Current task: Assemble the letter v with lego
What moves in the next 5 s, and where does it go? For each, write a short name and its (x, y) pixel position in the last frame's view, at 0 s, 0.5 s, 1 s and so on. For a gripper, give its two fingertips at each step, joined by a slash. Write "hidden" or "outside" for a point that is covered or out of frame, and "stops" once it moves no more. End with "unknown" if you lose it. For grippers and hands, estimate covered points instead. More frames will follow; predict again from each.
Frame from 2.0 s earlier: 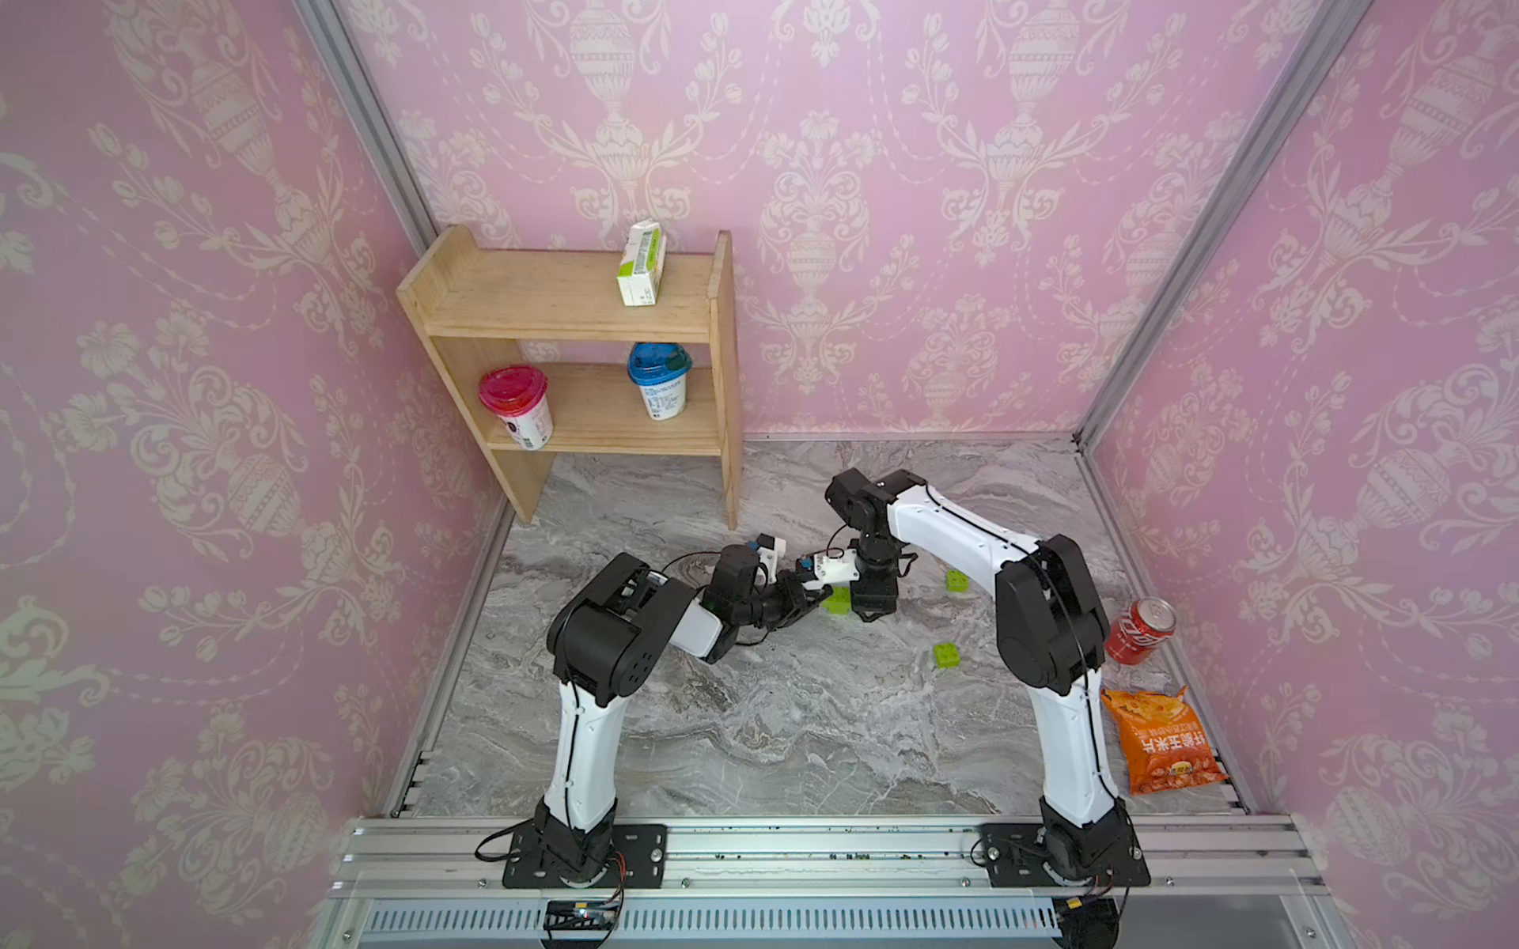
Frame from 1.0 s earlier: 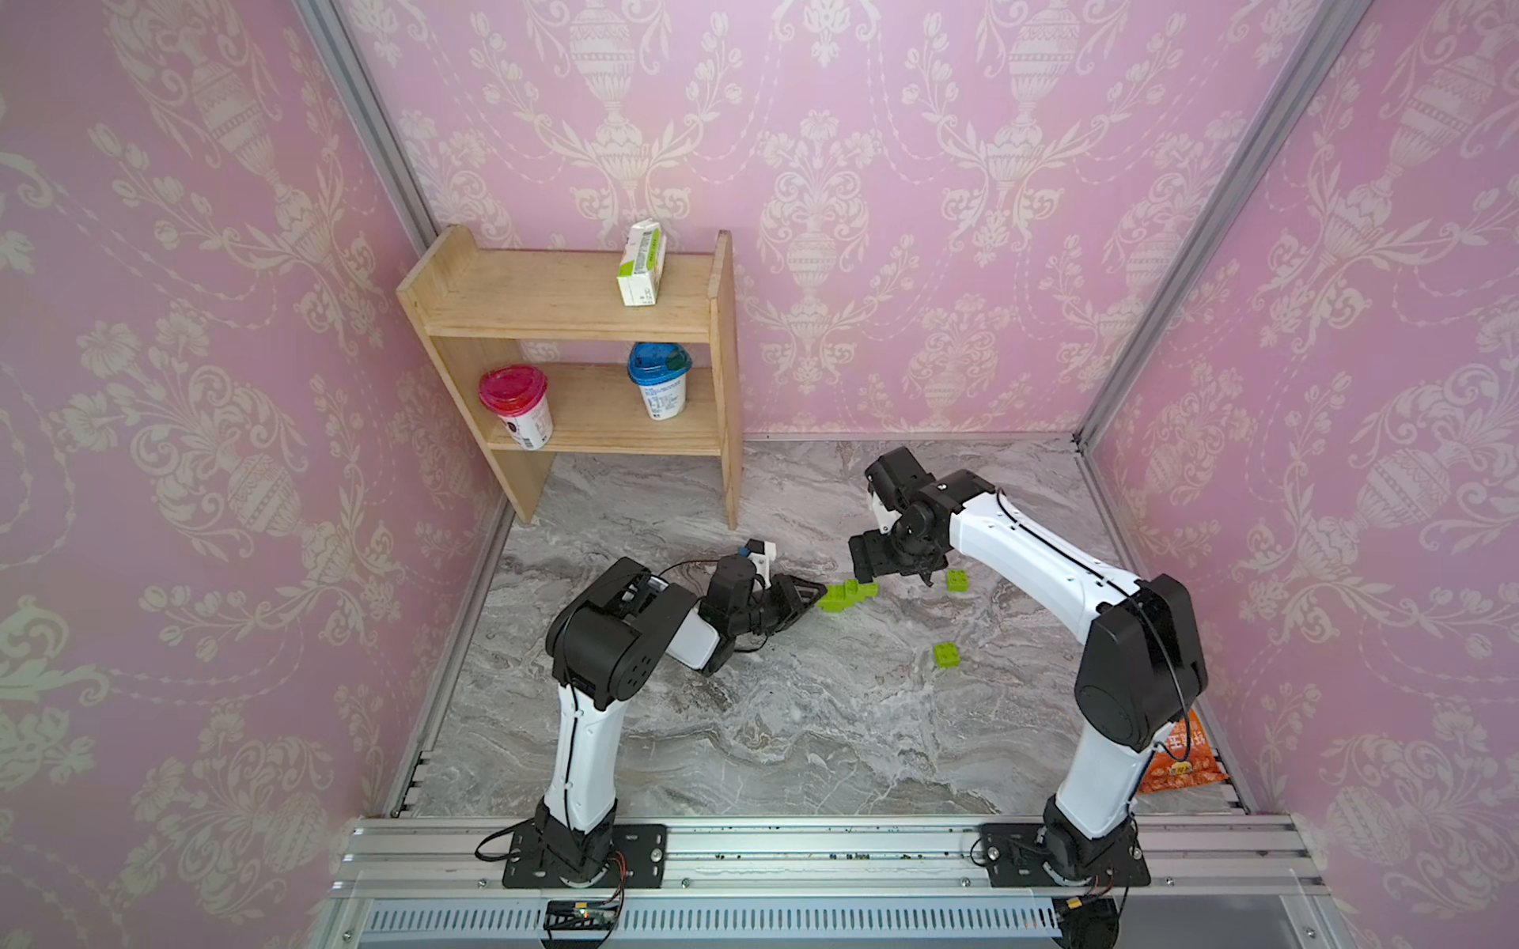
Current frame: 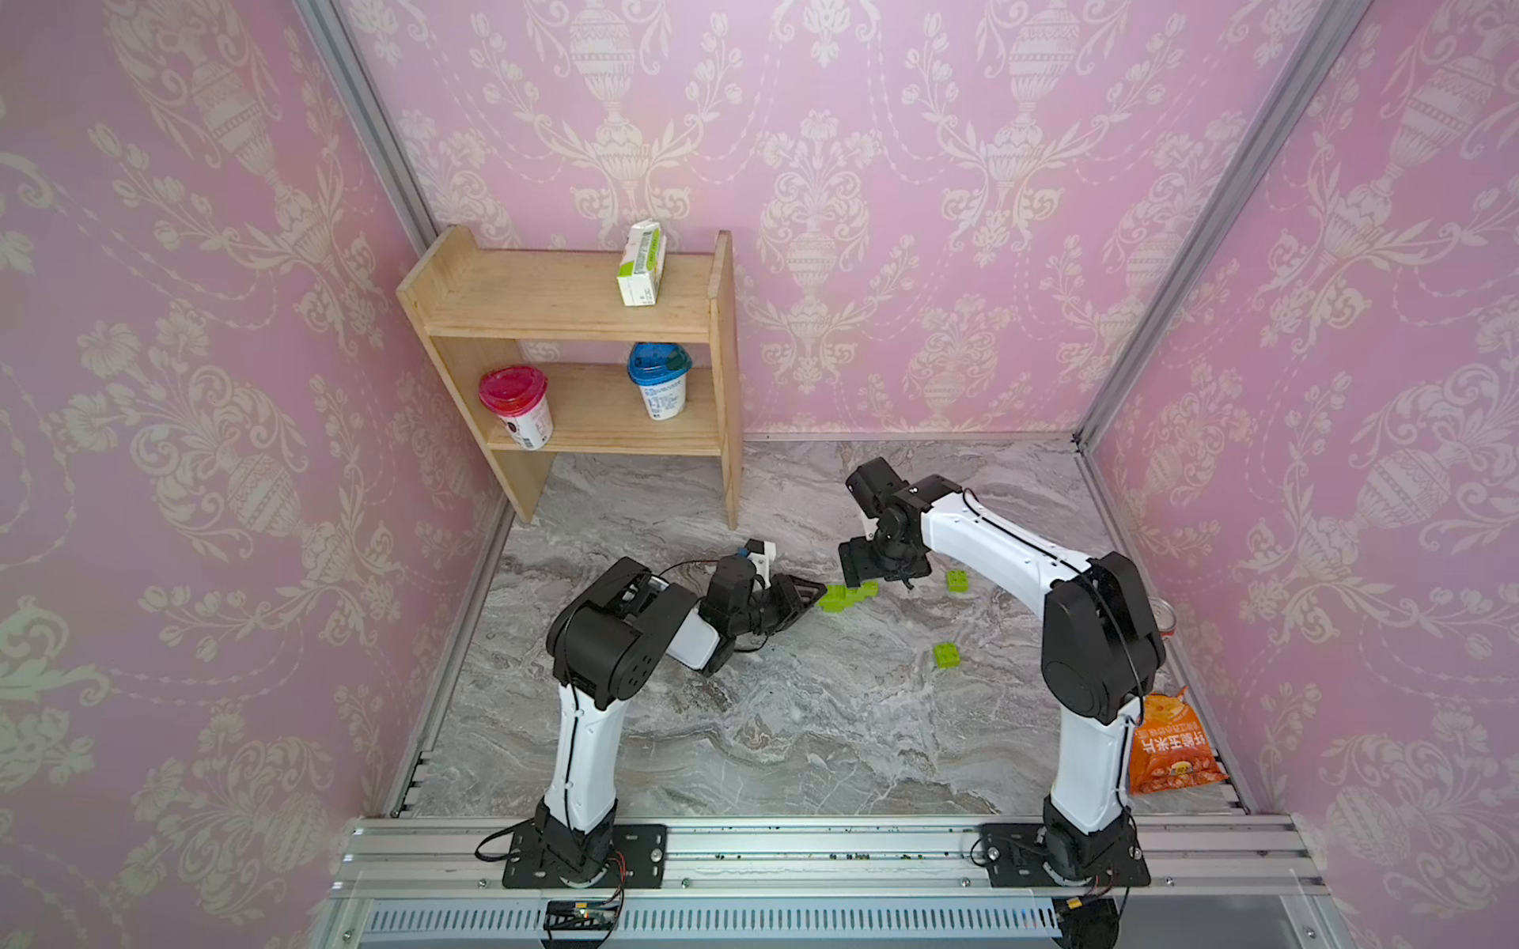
small green lego brick: (957, 579) (957, 579) (957, 579) (957, 579) (959, 583) hidden (885, 676) stops
robot's right gripper: (850, 579)/(897, 572) (845, 581)/(892, 574) (906, 545)/(957, 546) (947, 576)/(980, 577) (949, 578)/(968, 578) (925, 607)/(944, 605) (877, 672)/(896, 670) (868, 675)/(908, 671) (935, 652)/(967, 650) stops

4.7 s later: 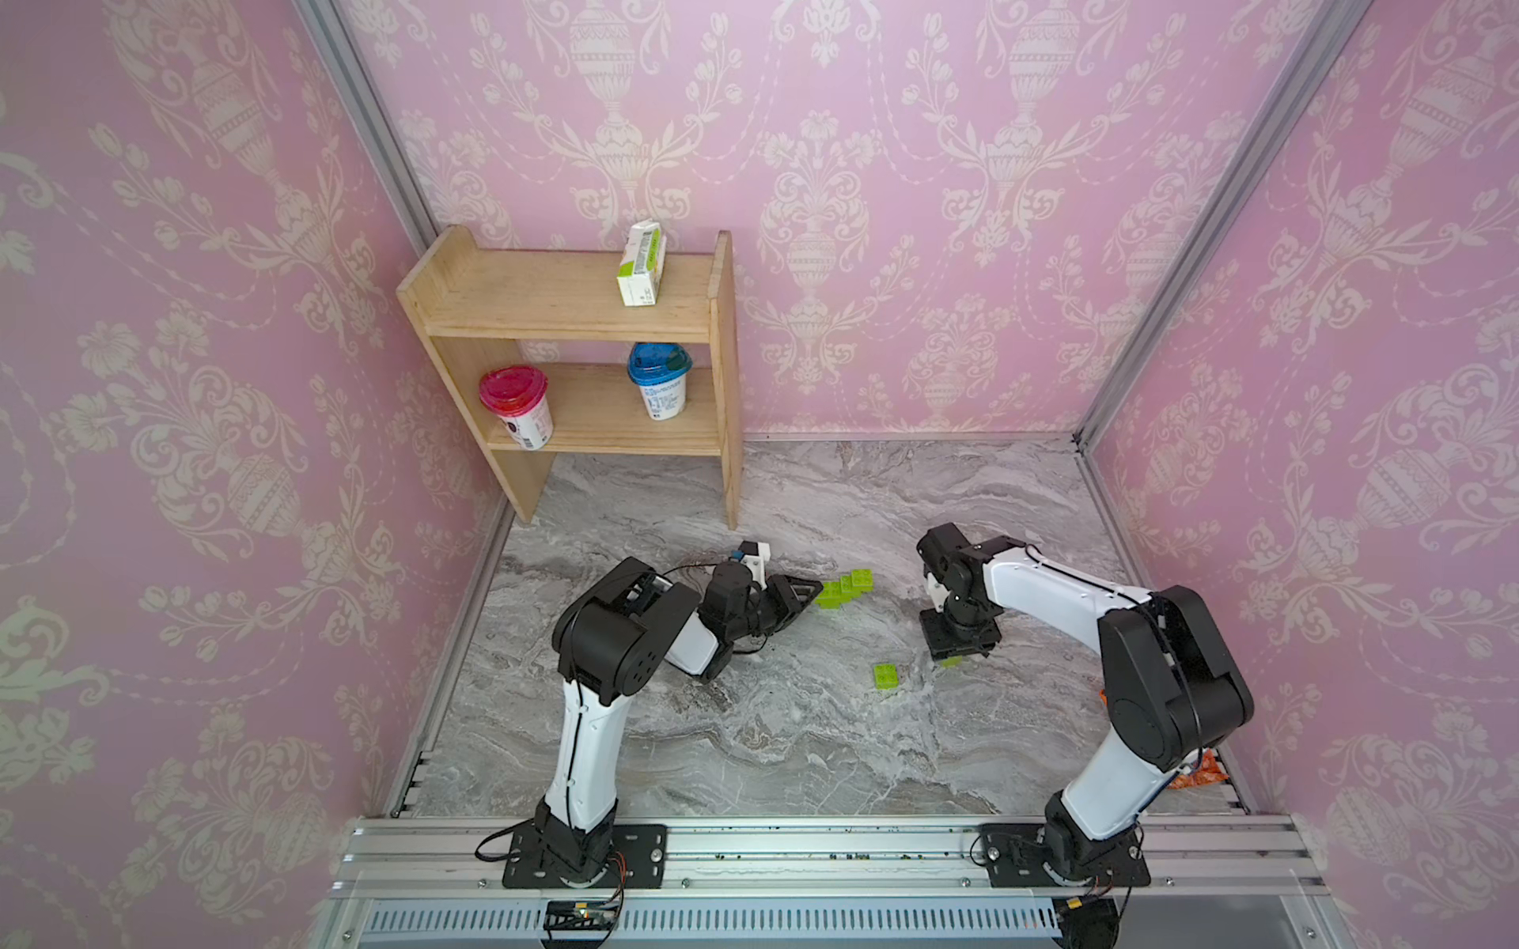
small green lego brick: (885, 676) (885, 676) (885, 676) (885, 676) (885, 676) (885, 676) (883, 675) (866, 673) (847, 670) stops
small green lego brick: (949, 655) hidden hidden hidden hidden (883, 669) (880, 669) (863, 668) (845, 665) stops
robot's right gripper: (935, 656)/(962, 652) (939, 656)/(957, 652) (898, 654)/(917, 651) (874, 675)/(894, 673) (868, 669)/(887, 666) (865, 668)/(885, 665) (865, 667)/(884, 665) (831, 656)/(851, 653) (823, 666)/(859, 662) (850, 605)/(902, 609) (873, 582)/(907, 594)

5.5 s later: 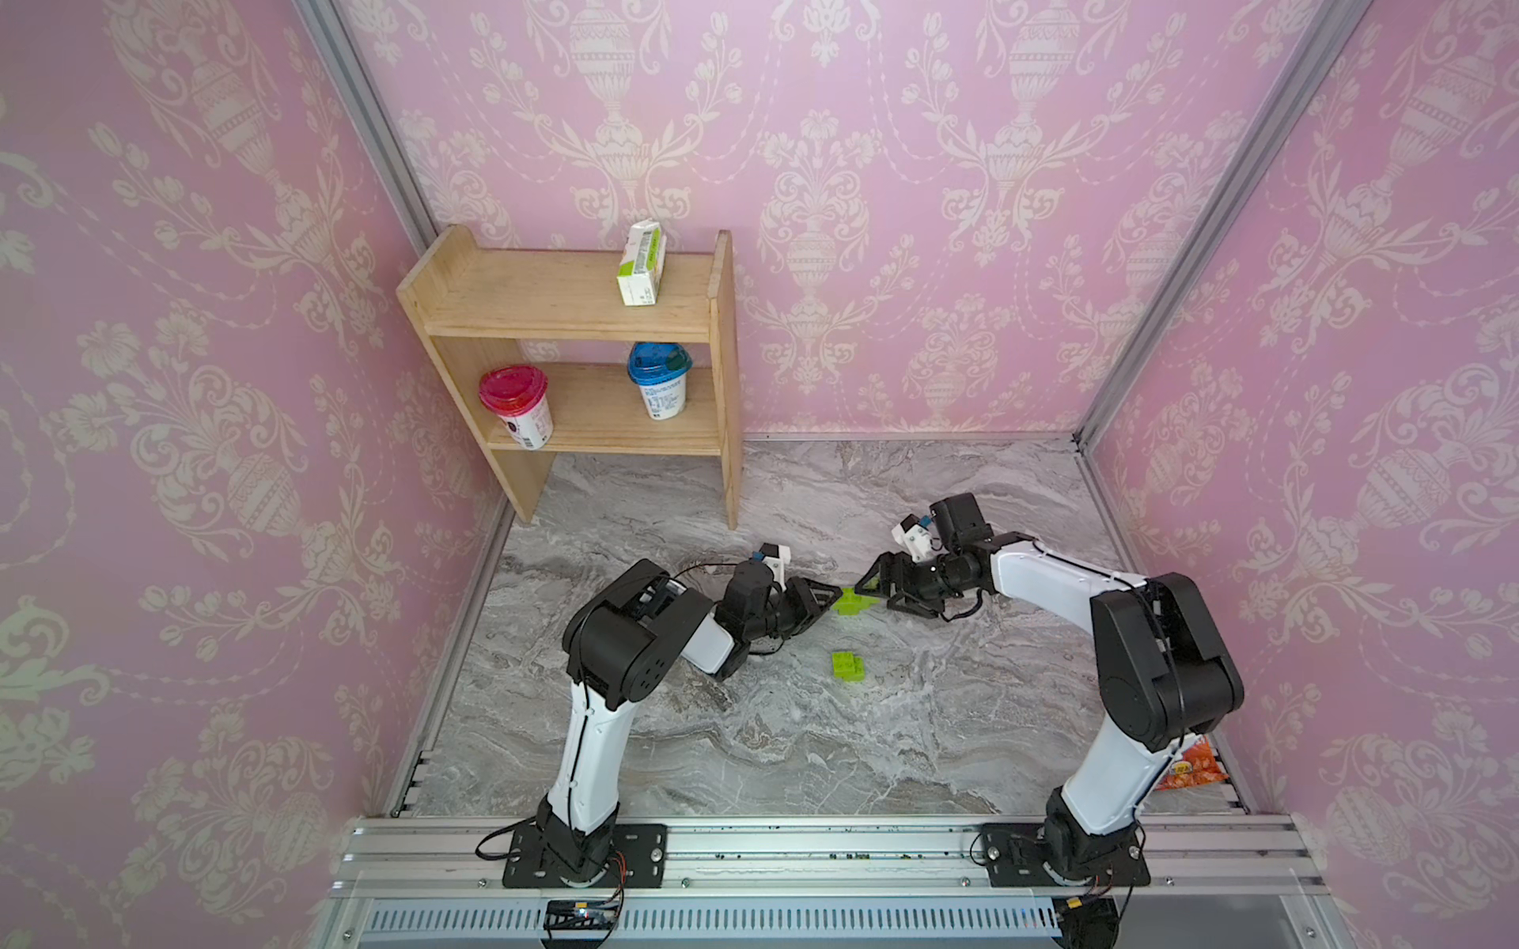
robot's left gripper: (834, 600)/(840, 594) (834, 600)/(841, 593) (834, 601)/(842, 592) (832, 604)/(844, 592) (825, 620)/(842, 611) (838, 658)/(857, 657) (827, 651)/(860, 665) (817, 660)/(854, 683) (818, 659)/(860, 685) (838, 667)/(878, 680) (831, 683)/(867, 688)

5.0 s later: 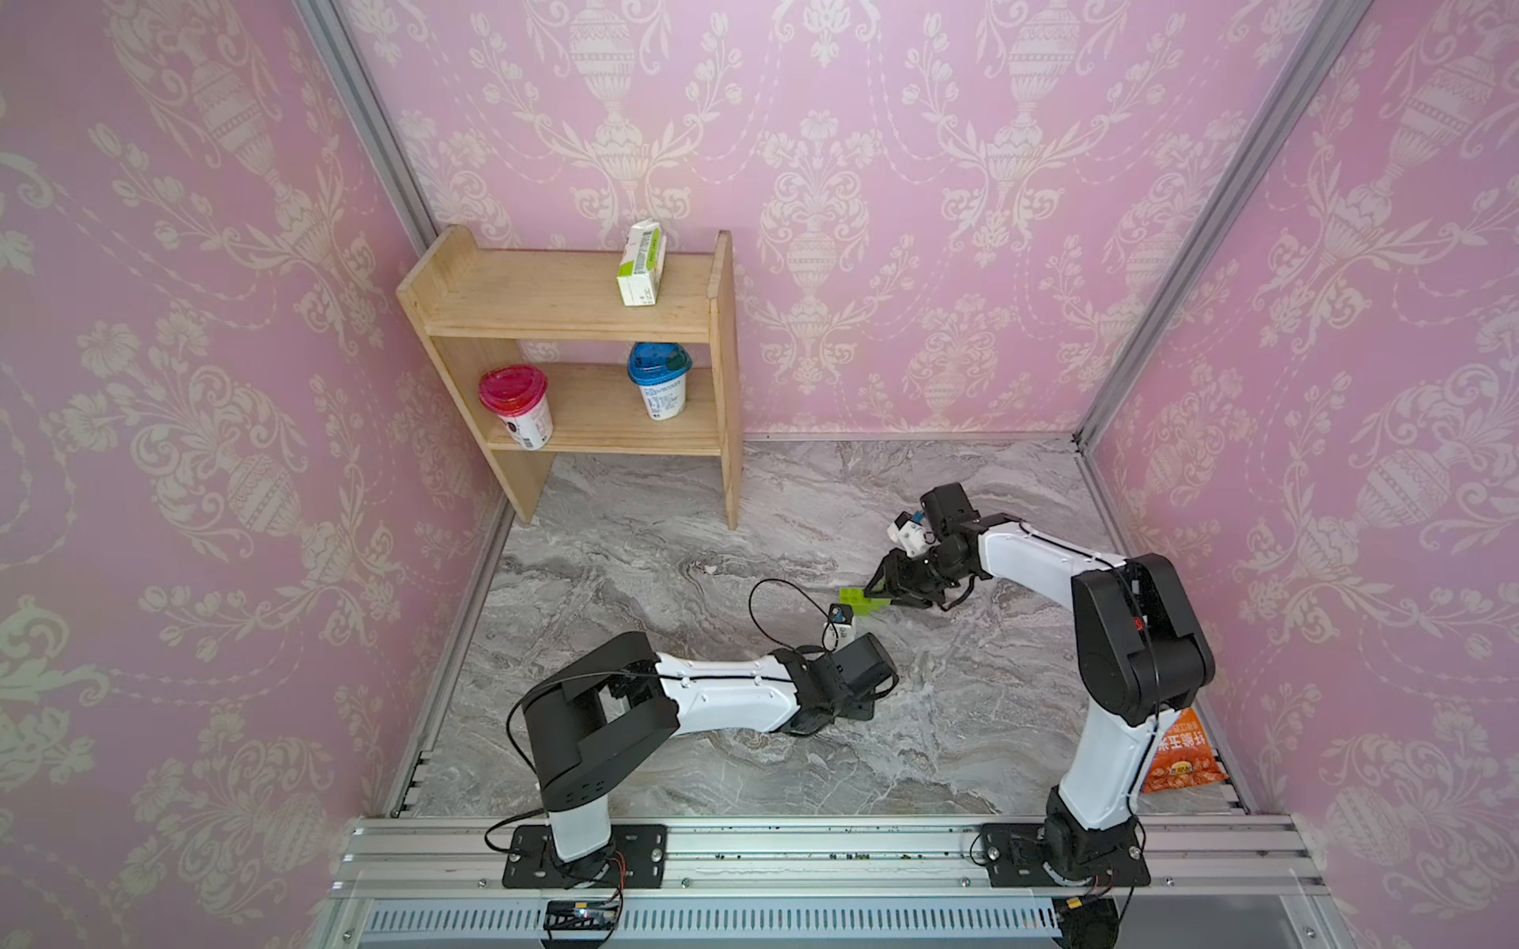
robot's left gripper: (831, 683)/(867, 688) (821, 683)/(855, 690) (821, 680)/(849, 687) (817, 672)/(836, 678) (781, 676)/(799, 688) (763, 711)/(779, 724) (762, 716)/(778, 729) (753, 705)/(791, 737) (753, 699)/(794, 725) stops

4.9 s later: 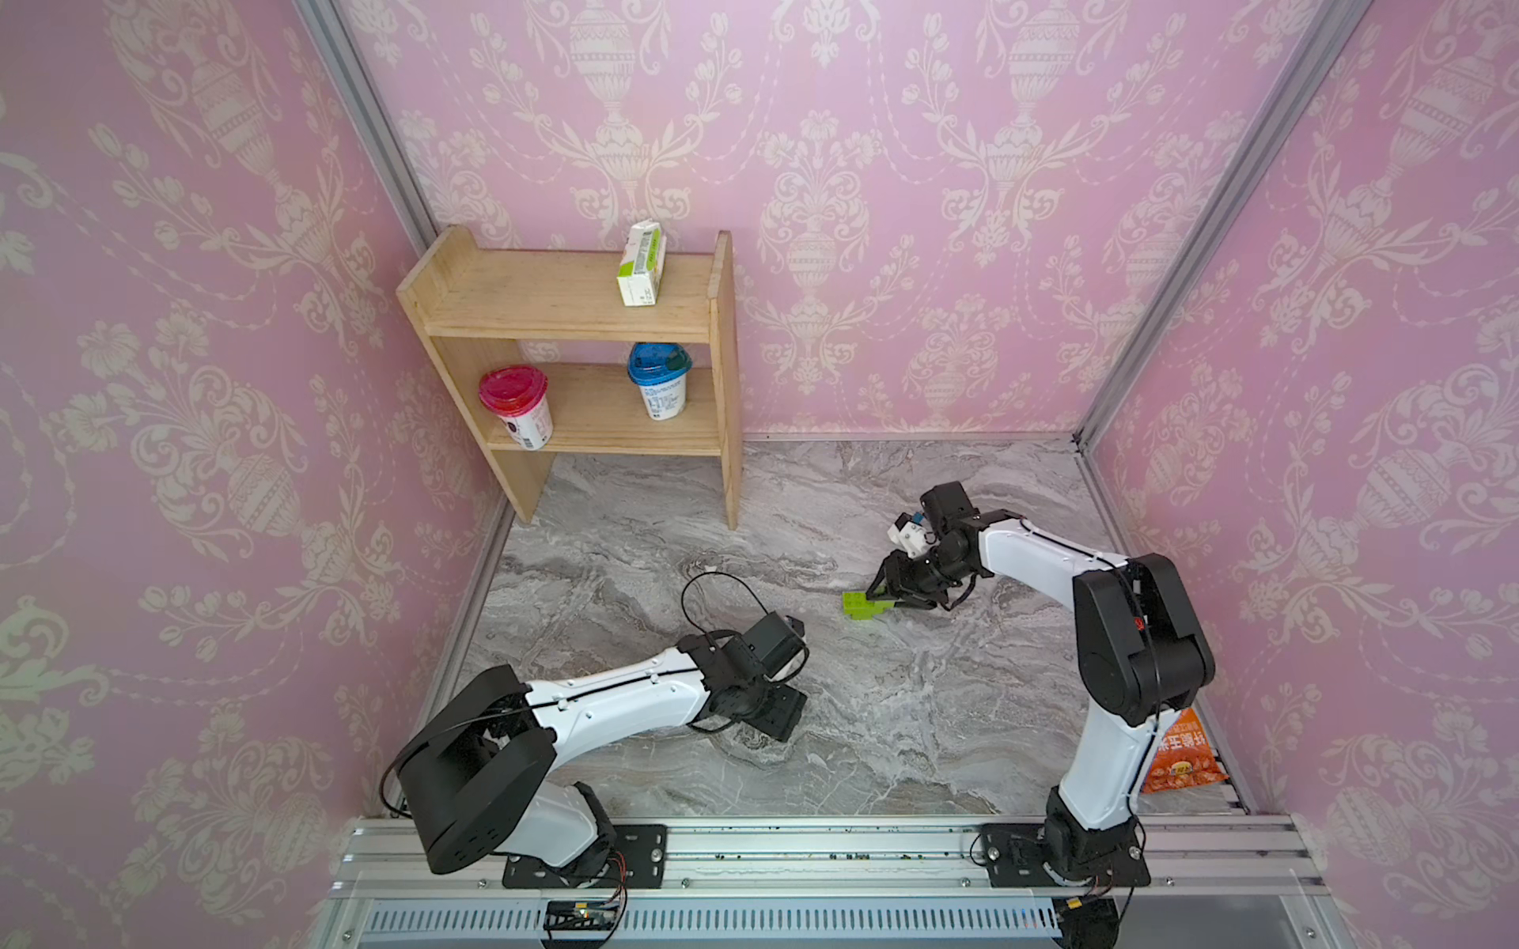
robot's left gripper: (761, 700)/(797, 721) (761, 708)/(793, 727) (762, 716)/(787, 730) (759, 715)/(783, 729) (762, 710)/(786, 724) (764, 710)/(782, 721) (784, 654)/(800, 667) (807, 604)/(816, 621) (812, 591)/(818, 608) (822, 590)/(826, 606) (824, 585)/(829, 602)

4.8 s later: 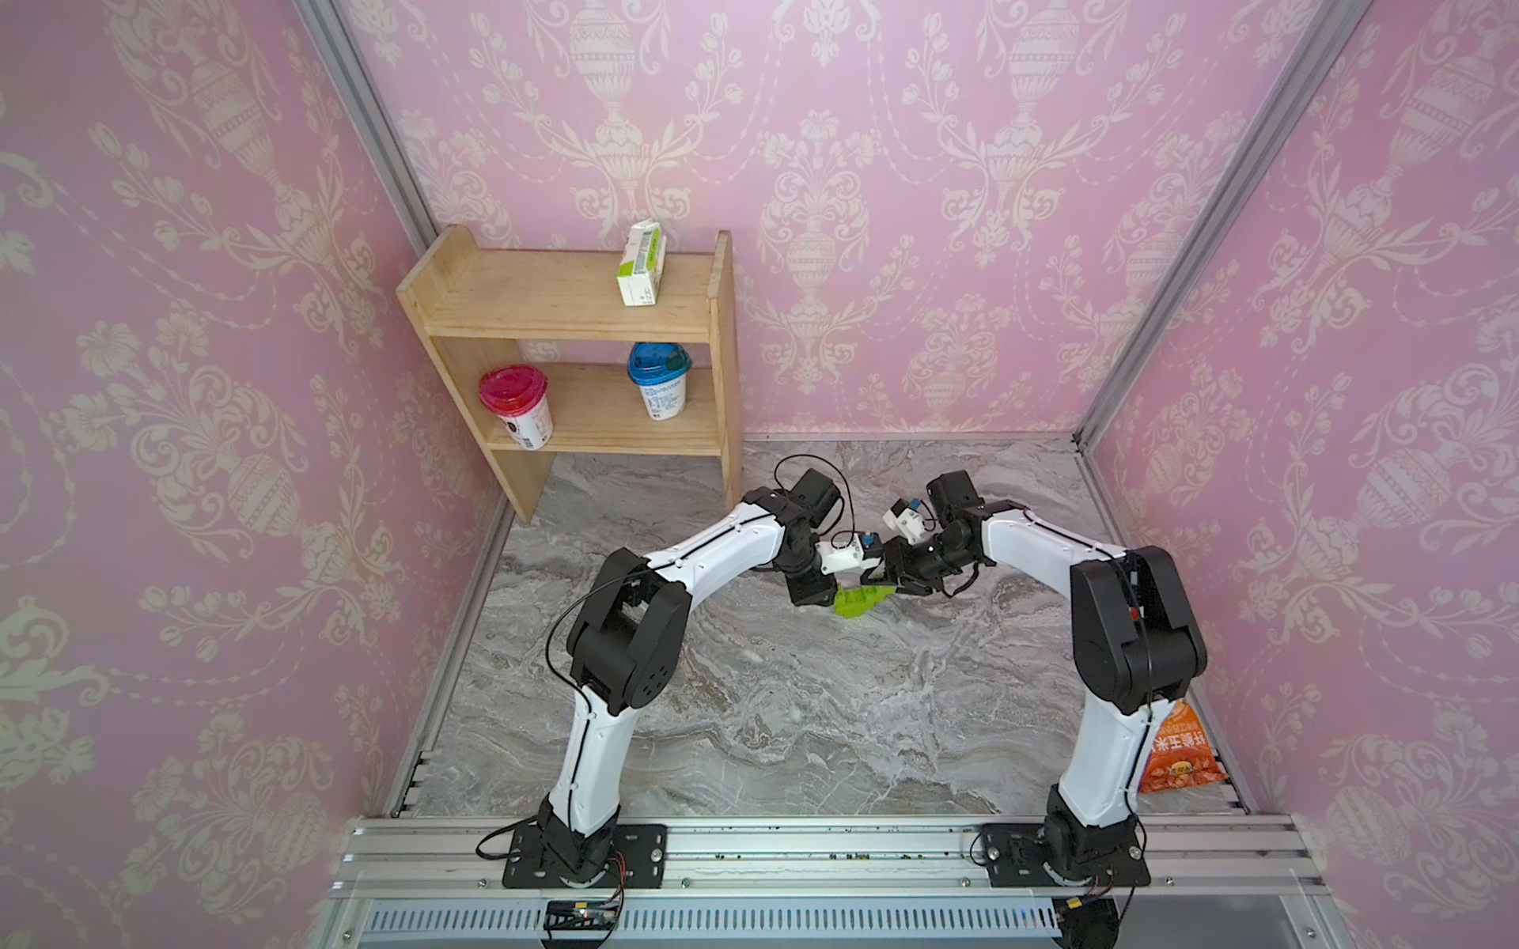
robot's left gripper: (824, 587)/(829, 603) (821, 590)/(826, 606) (821, 591)/(826, 607) (823, 591)/(827, 608) (824, 591)/(829, 607) (822, 585)/(831, 616) (823, 564)/(840, 612) (764, 541)/(810, 580) (744, 553)/(794, 584) stops
robot's right gripper: (862, 581)/(880, 588) (862, 582)/(880, 590) (862, 583)/(880, 590) (862, 585)/(879, 592) (862, 586)/(879, 593) (862, 585)/(880, 593) (873, 583)/(897, 593) (899, 545)/(937, 538) (869, 598)/(885, 553) (855, 606)/(860, 570) (853, 613)/(857, 586)

